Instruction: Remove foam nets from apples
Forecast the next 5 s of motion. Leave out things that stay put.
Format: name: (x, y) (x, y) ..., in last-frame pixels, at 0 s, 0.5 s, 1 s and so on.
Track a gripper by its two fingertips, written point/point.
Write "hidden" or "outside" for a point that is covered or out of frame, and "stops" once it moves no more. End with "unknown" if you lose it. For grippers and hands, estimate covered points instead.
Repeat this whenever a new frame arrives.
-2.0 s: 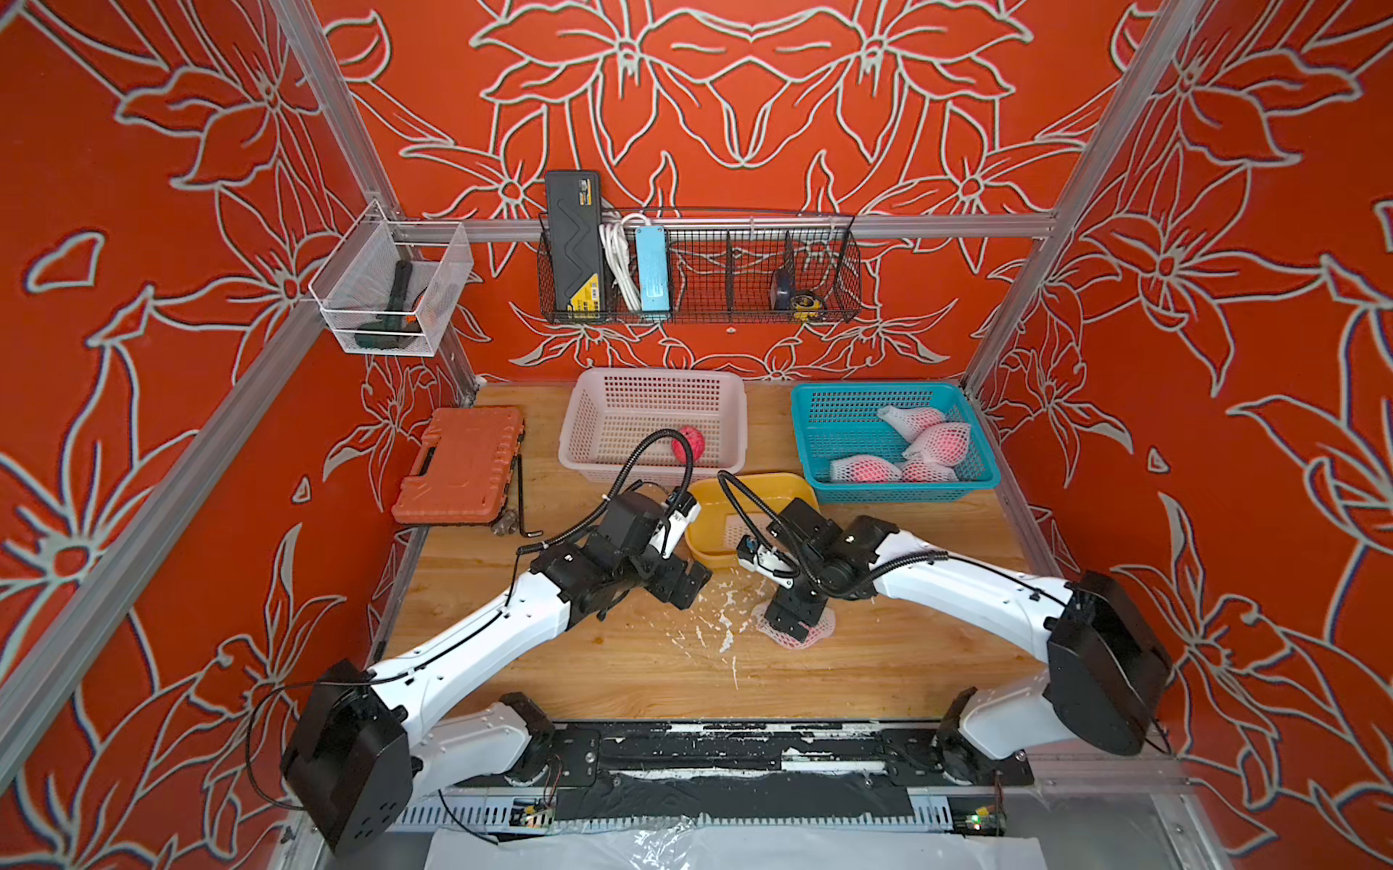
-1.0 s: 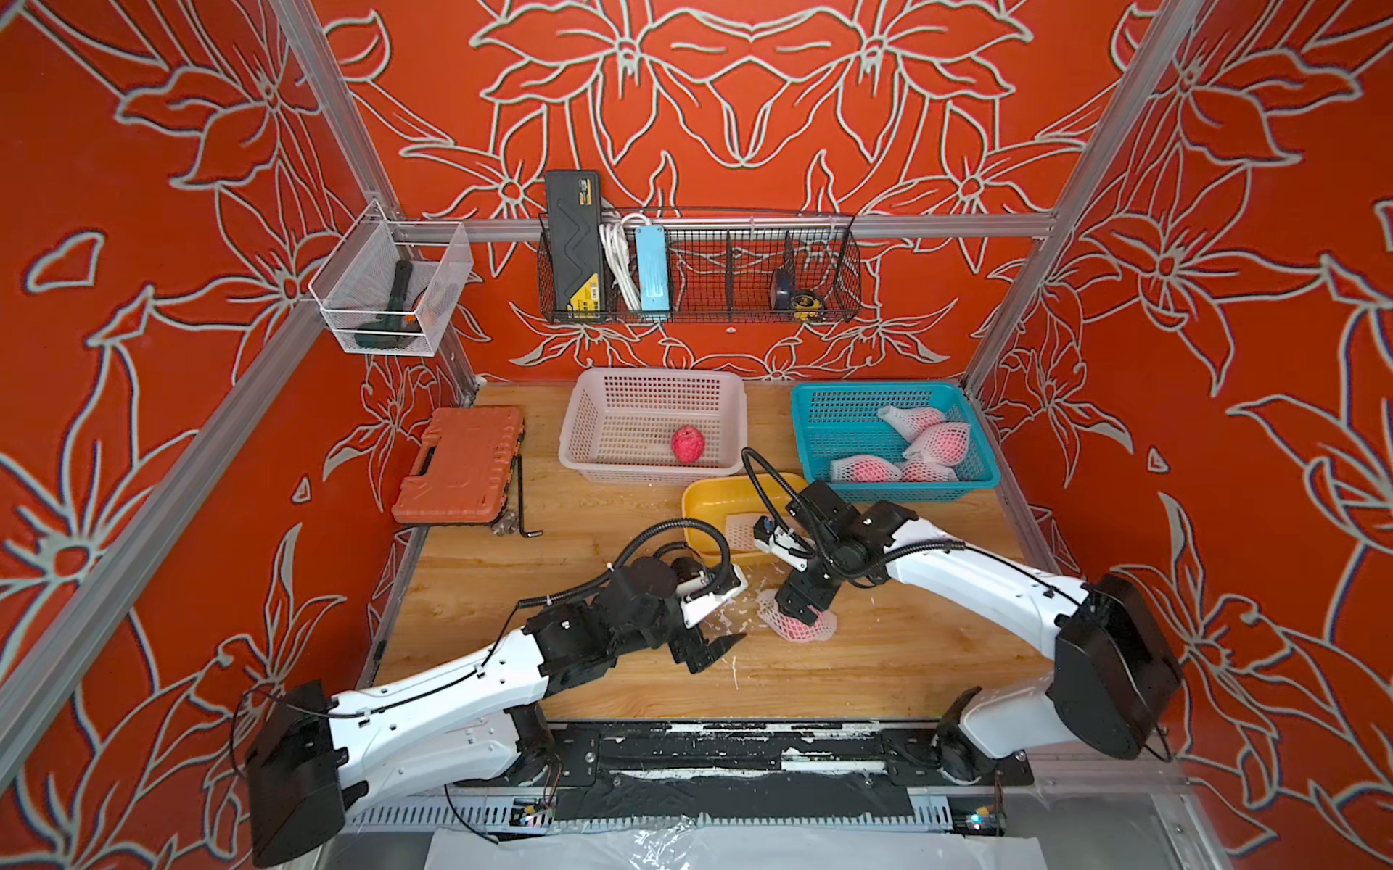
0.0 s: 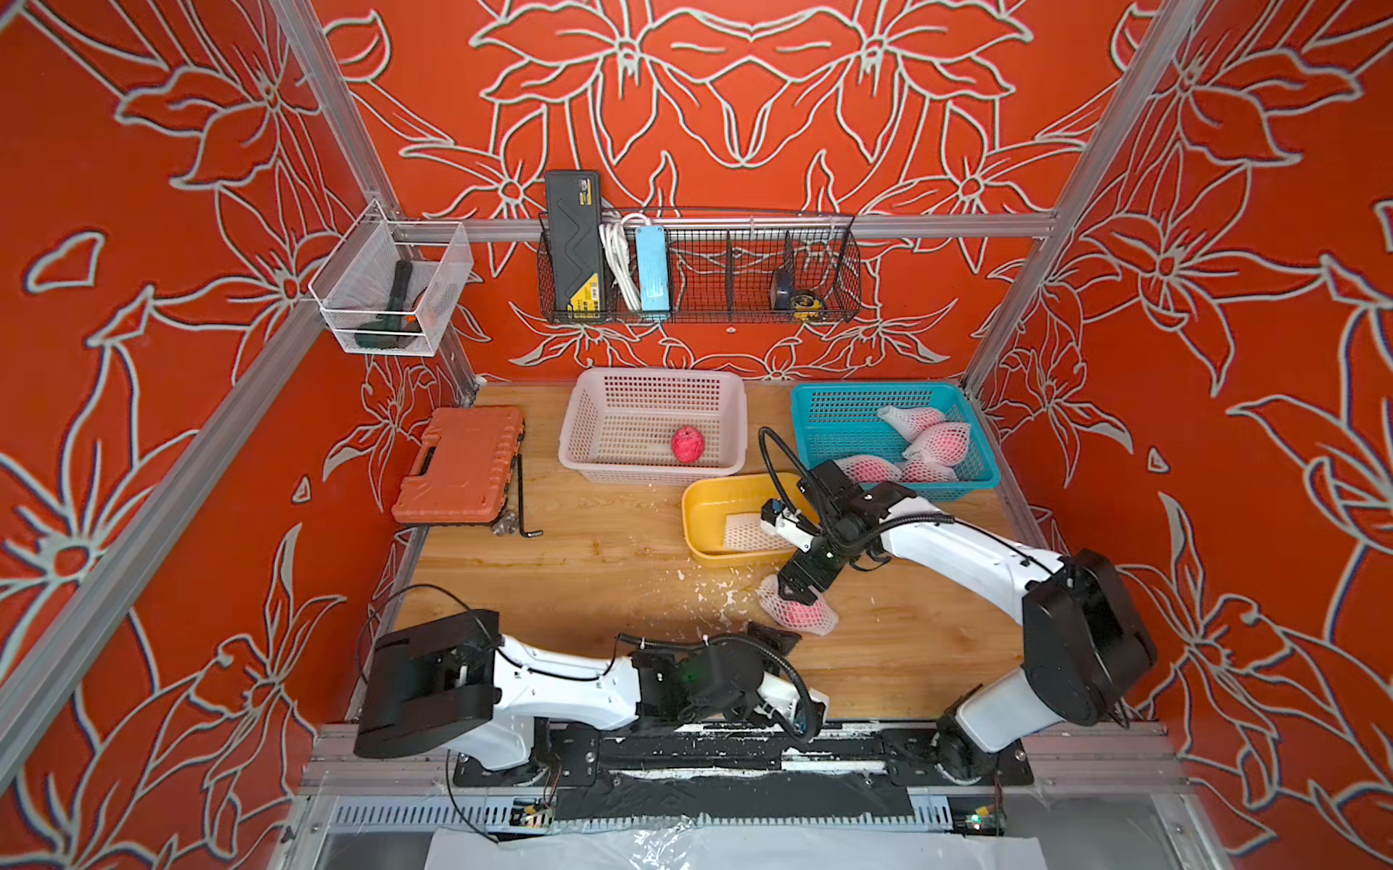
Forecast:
red apple: (799, 609) (794, 603) hidden hidden hidden (784, 594) (766, 596) (770, 598) (773, 598) (790, 596) (791, 600)
white foam net: (797, 607) (793, 601) hidden hidden hidden (784, 592) (764, 592) (770, 592) (775, 592) (786, 594) (788, 596)
left gripper: (814, 718)/(799, 639) (836, 693)/(816, 624) (835, 672)/(828, 612) (818, 655)/(838, 602) (805, 637)/(821, 585) (786, 629)/(803, 576) (766, 622)/(779, 574) (779, 622)/(786, 574) (784, 622)/(788, 574) (784, 616)/(790, 574) (792, 607)/(796, 578)
right gripper: (779, 589)/(810, 605) (781, 580)/(811, 594) (799, 561)/(827, 576) (829, 535)/(853, 555) (829, 537)/(851, 558) (832, 546)/(854, 565) (814, 559)/(849, 576) (797, 568)/(834, 583) stops

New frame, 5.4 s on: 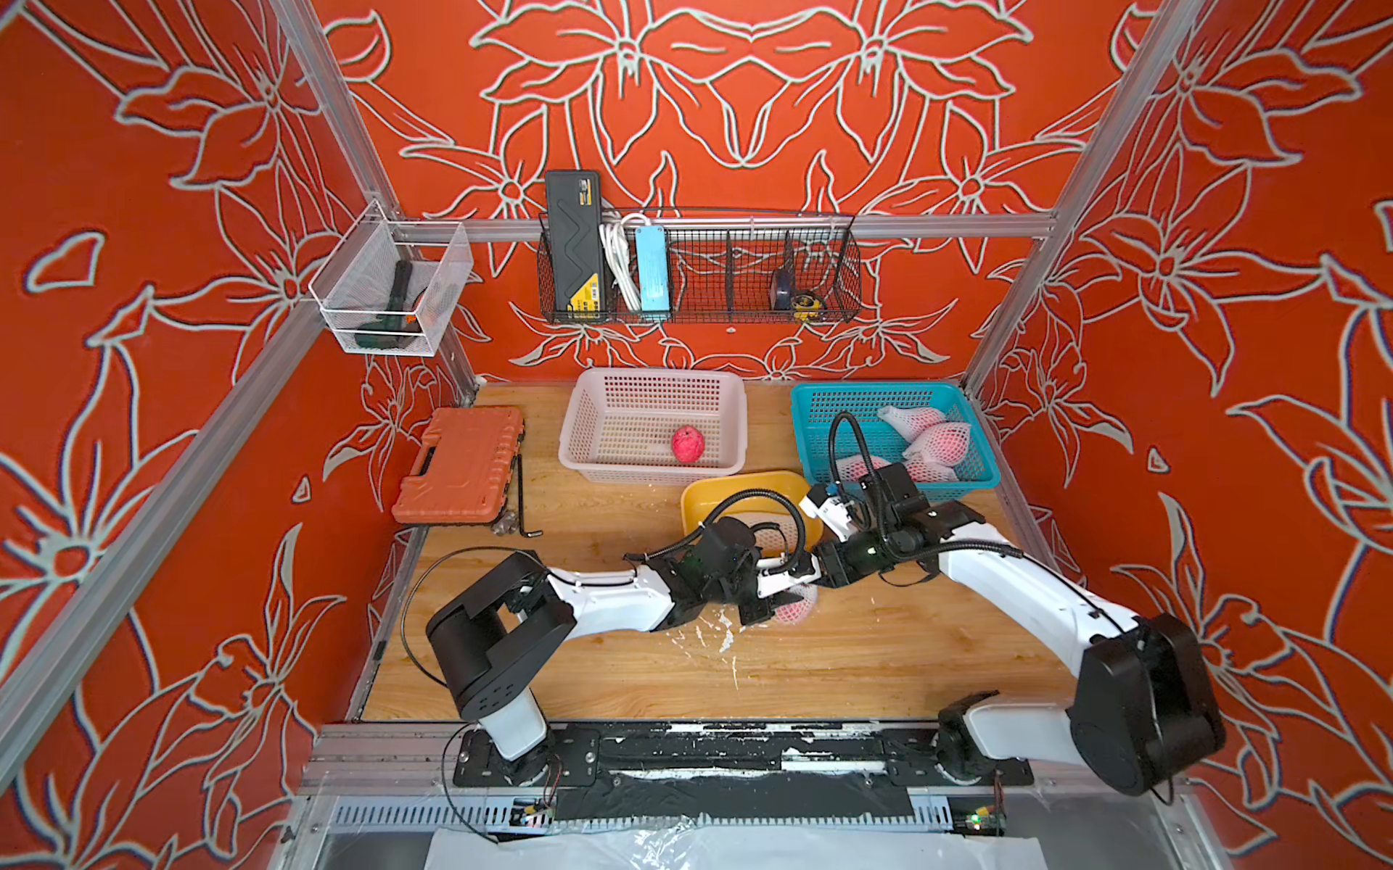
red apple: (792, 602) (776, 612) (764, 618) (759, 617) (758, 615) (757, 613) (757, 612) (758, 612) (754, 608) stops
white foam net: (790, 598) (774, 605) (762, 609) (759, 608) (758, 606) (757, 604) (756, 603) (756, 602) (753, 599) stops
left gripper: (799, 600)/(801, 581) (769, 603)/(774, 588) (749, 604)/(756, 592) (746, 602)/(752, 591) (744, 600)/(749, 590) (742, 598)/(746, 589) (741, 597)/(745, 588) (740, 595)/(744, 586) stops
right gripper: (799, 574)/(823, 587) (782, 589)/(802, 599) (772, 599)/(789, 607) (770, 601)/(790, 609) (768, 604)/(796, 615) (766, 606)/(800, 619) (763, 601)/(795, 613) (760, 596)/(790, 607) stops

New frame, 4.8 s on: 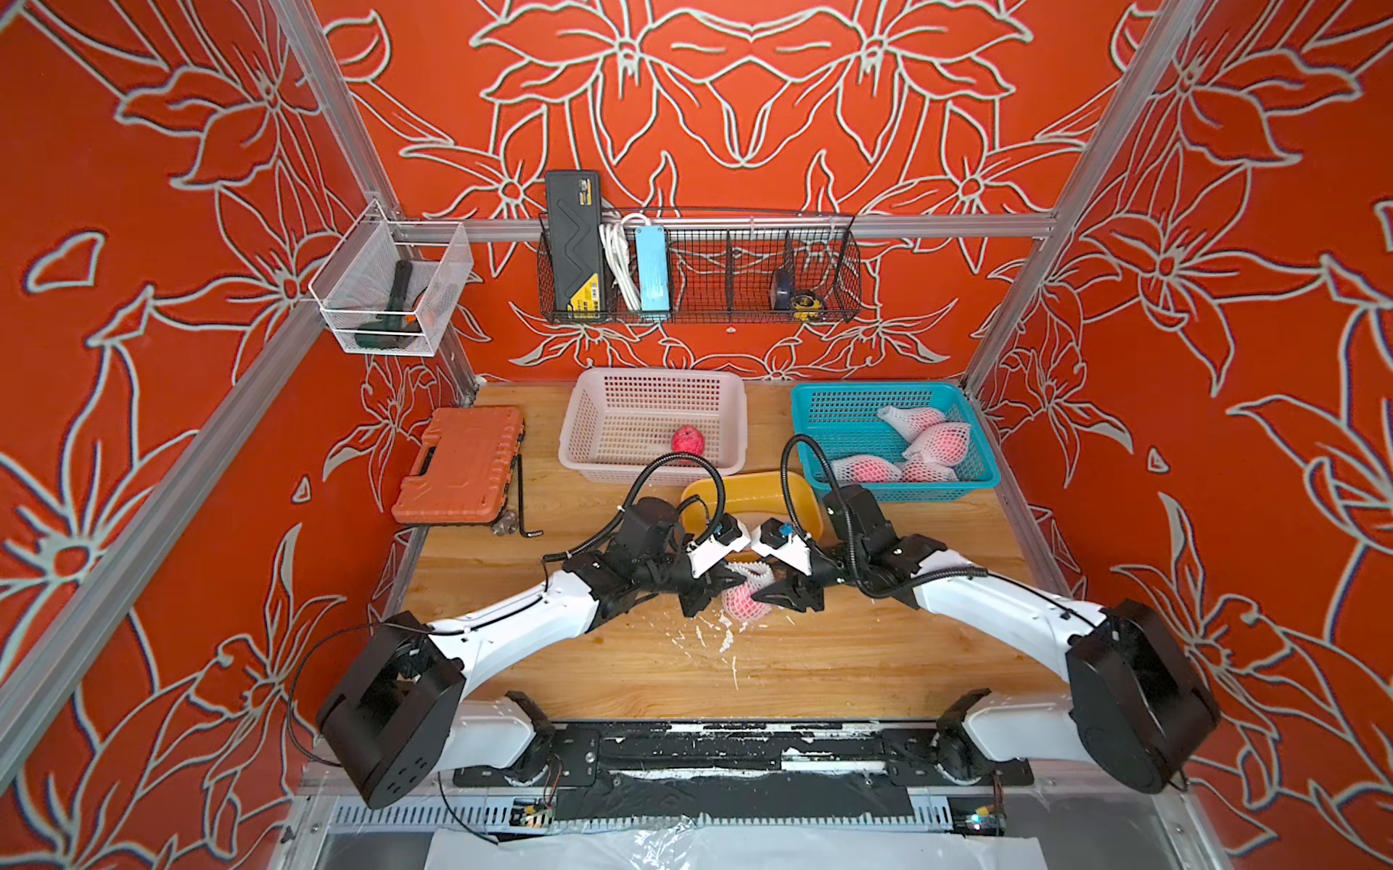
white foam net: (747, 594) (747, 590) (749, 581) (751, 581) (753, 581) (775, 510) (775, 492) (761, 495) stops
left gripper: (736, 585)/(742, 576) (737, 585)/(743, 577) (740, 585)/(747, 579) (744, 589)/(744, 577) (749, 594)/(742, 576) (705, 576)/(731, 538) (681, 589)/(712, 548) (678, 605)/(708, 565) (713, 625)/(734, 578) (749, 627)/(761, 583) (738, 581)/(749, 546)
right gripper: (753, 596)/(779, 605) (753, 592)/(775, 600) (753, 583)/(766, 589) (754, 583)/(766, 589) (755, 583)/(766, 589) (779, 518)/(790, 526) (776, 505)/(787, 513) (764, 509)/(781, 520) (780, 506)/(807, 527) (821, 527)/(848, 553) (840, 540)/(866, 568)

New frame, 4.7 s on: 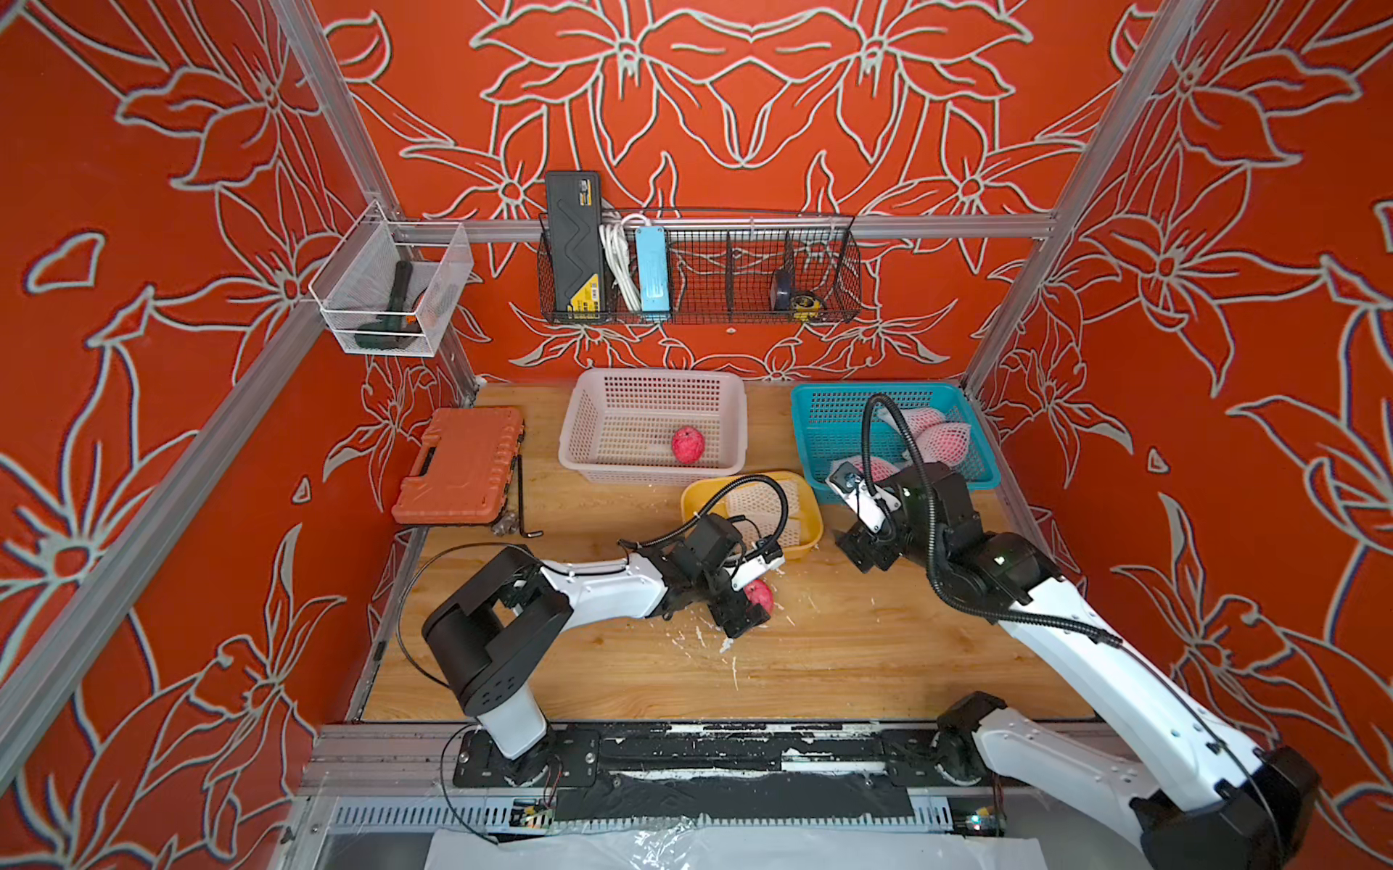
red apple: (753, 596) hidden hidden hidden hidden (659, 450) (659, 448) (659, 448) hidden hidden hidden
left gripper: (760, 622)/(768, 583) (724, 553)/(736, 522) (688, 484)/(703, 460) (660, 431)/(677, 413) (662, 443)/(680, 423) (665, 454)/(682, 433) (668, 455)/(681, 424) (673, 463)/(683, 433) (681, 463)/(690, 433) stops
right gripper: (838, 544)/(864, 570) (841, 538)/(867, 567) (844, 533)/(870, 564) (850, 521)/(875, 553) (868, 483)/(888, 513) (885, 446)/(900, 473) (914, 428)/(923, 455) (934, 426)/(943, 450) (916, 428)/(934, 448) (920, 423)/(941, 446) (923, 418)/(949, 445)

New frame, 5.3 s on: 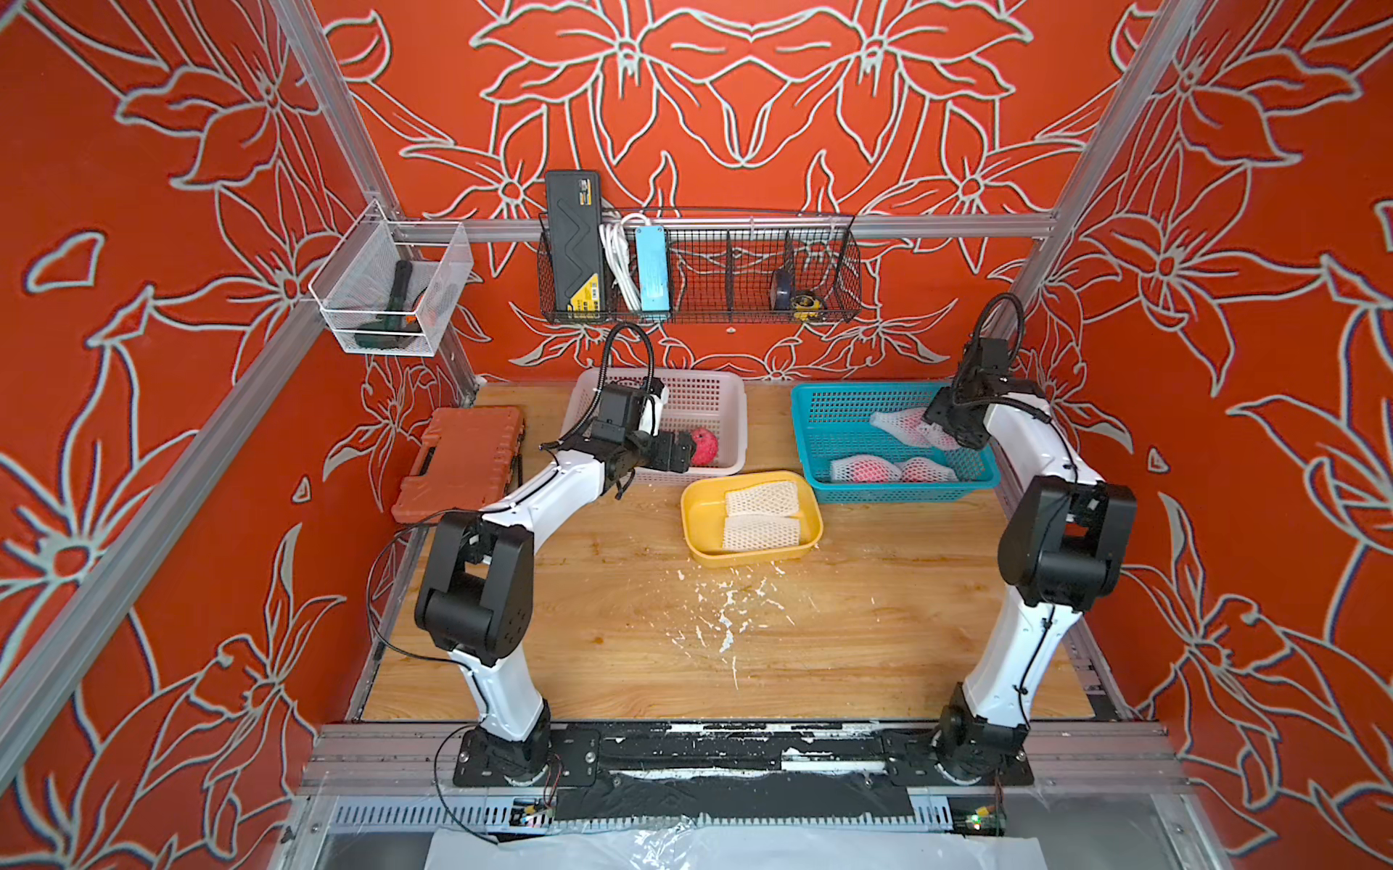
apple in foam net: (927, 433) (905, 436) (889, 438) (880, 442) (873, 444) (867, 446) (878, 449) (887, 450) stops
left gripper: (686, 472)/(694, 439) (692, 489)/(705, 456) (696, 499)/(712, 466) stops
right gripper: (925, 415)/(953, 444) (906, 423)/(928, 451) (891, 424)/(911, 452) (868, 428)/(891, 452) (846, 438)/(870, 453) (830, 445)/(852, 454) (844, 446)/(868, 455) (856, 445)/(881, 454) stops

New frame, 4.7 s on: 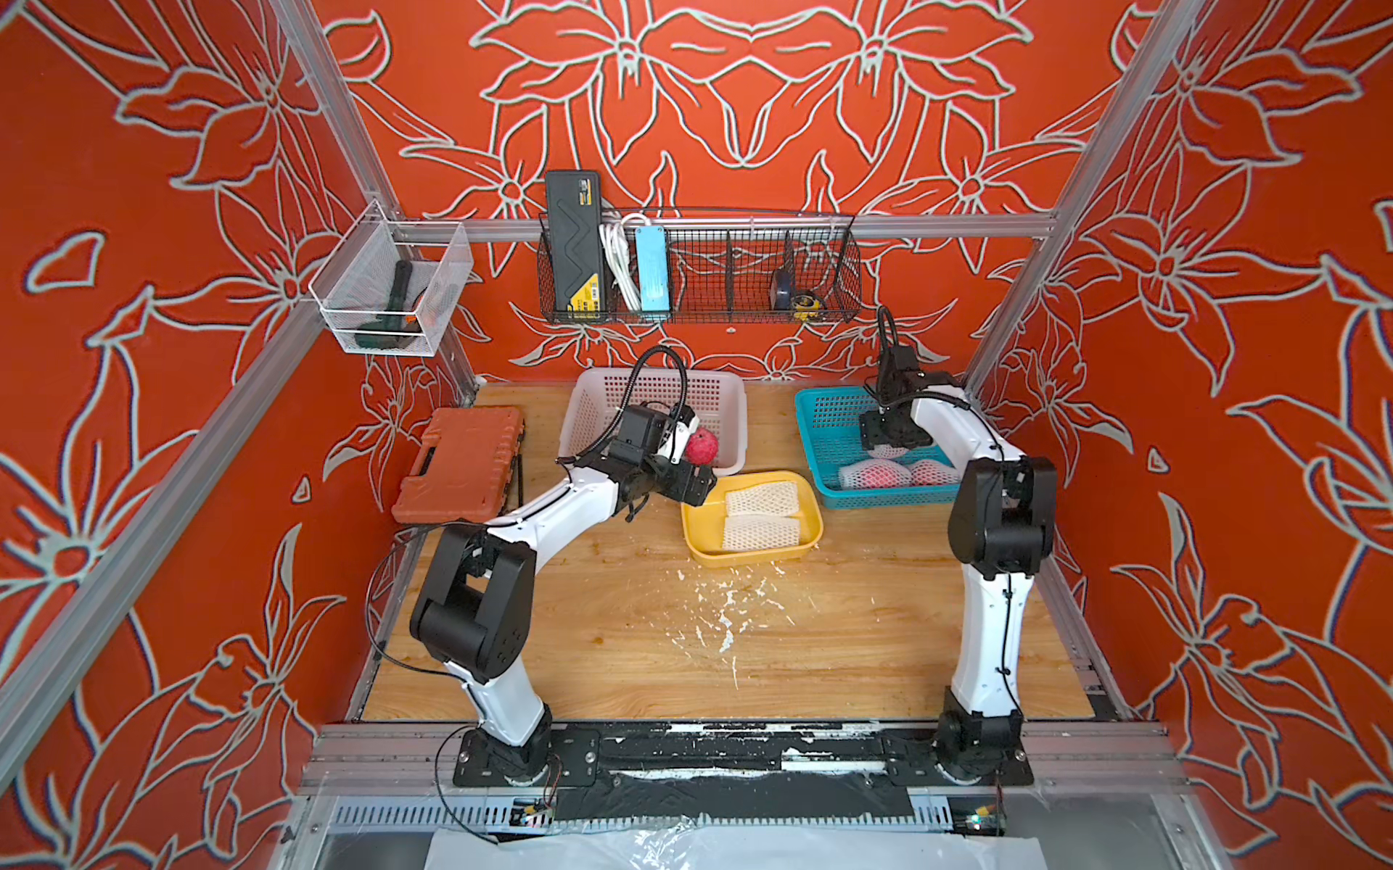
apple in foam net: (895, 446) (888, 448) (890, 446) (902, 421) (891, 444) (861, 531) (840, 575) (830, 586) stops
left gripper: (699, 507)/(716, 474) (699, 507)/(716, 474) (699, 507)/(716, 474) (699, 509)/(716, 476) (695, 525)/(714, 491) (698, 562)/(722, 527) (697, 591)/(725, 556) (709, 608)/(738, 576) (730, 620)/(760, 594) (751, 633)/(781, 612) (761, 639)/(793, 619)
right gripper: (864, 439)/(895, 448) (853, 439)/(886, 448) (862, 437)/(892, 446) (874, 417)/(907, 425) (869, 436)/(902, 449) (843, 522)/(874, 537) (818, 568)/(847, 582) (806, 576)/(833, 590) (803, 571)/(828, 587) stops

